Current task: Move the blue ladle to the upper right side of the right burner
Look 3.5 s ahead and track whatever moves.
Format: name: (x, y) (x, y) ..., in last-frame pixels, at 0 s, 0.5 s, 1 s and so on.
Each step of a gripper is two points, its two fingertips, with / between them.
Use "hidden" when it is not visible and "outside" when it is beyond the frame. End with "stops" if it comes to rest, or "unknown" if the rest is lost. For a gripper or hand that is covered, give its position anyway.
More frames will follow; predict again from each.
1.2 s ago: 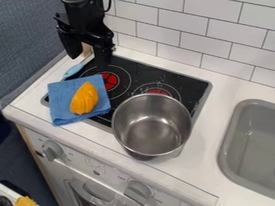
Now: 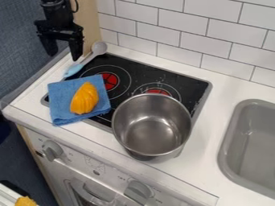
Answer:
ladle with blue handle: (87, 58) (87, 58) (86, 58) (92, 58) (133, 64) (173, 71) (184, 76) (189, 80)
black robot gripper: (52, 55)/(75, 60) (56, 71)/(77, 76) (64, 72)/(76, 75) (71, 73)/(84, 76) (110, 81)/(124, 85) (149, 90)/(164, 93) (159, 88)/(180, 94) (161, 84)/(190, 92)

